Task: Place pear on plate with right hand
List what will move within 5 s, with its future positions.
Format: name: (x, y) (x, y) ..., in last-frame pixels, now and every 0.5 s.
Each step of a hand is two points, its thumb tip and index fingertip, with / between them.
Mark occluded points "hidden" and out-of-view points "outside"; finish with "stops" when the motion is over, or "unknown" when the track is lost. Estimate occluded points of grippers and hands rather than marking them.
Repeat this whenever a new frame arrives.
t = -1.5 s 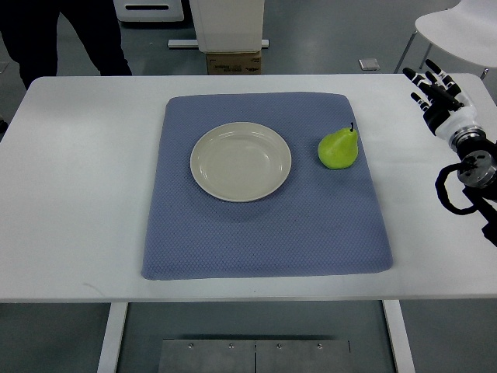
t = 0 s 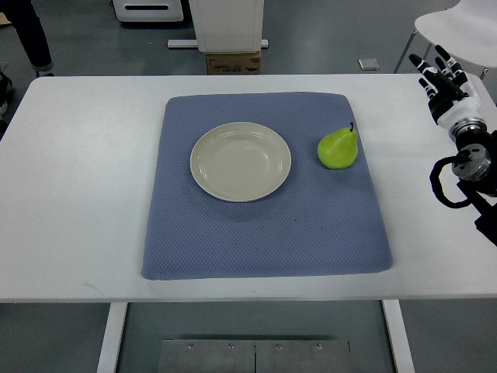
green pear: (339, 149) (339, 149) (339, 149) (339, 149) (339, 149) (339, 149) (337, 146) (337, 146) (336, 146) (335, 145) (337, 136)
black and white robot hand: (411, 56)/(436, 47) (377, 82)/(397, 56) (367, 124)/(376, 79) (352, 147)/(360, 98) (330, 161)/(336, 112) (335, 165)/(342, 119) (335, 164)/(342, 120) (333, 164)/(338, 120) (330, 164)/(334, 123) (326, 164)/(329, 125) (328, 156)/(330, 118)

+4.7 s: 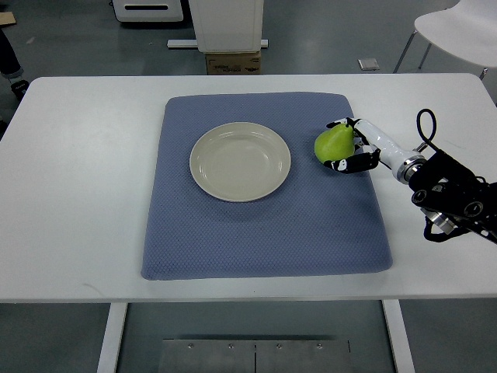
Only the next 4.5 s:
green pear: (335, 145) (335, 125) (329, 97) (285, 107) (258, 130) (250, 150) (249, 154) stops
black and white robot hand: (325, 164)/(328, 126) (325, 145)/(327, 107) (319, 119)/(321, 79) (277, 128)/(276, 87) (250, 152)/(248, 111) (244, 171)/(241, 129) (252, 155)/(251, 108) (280, 120)/(288, 69) (317, 101)/(334, 59) (348, 79)/(368, 60)

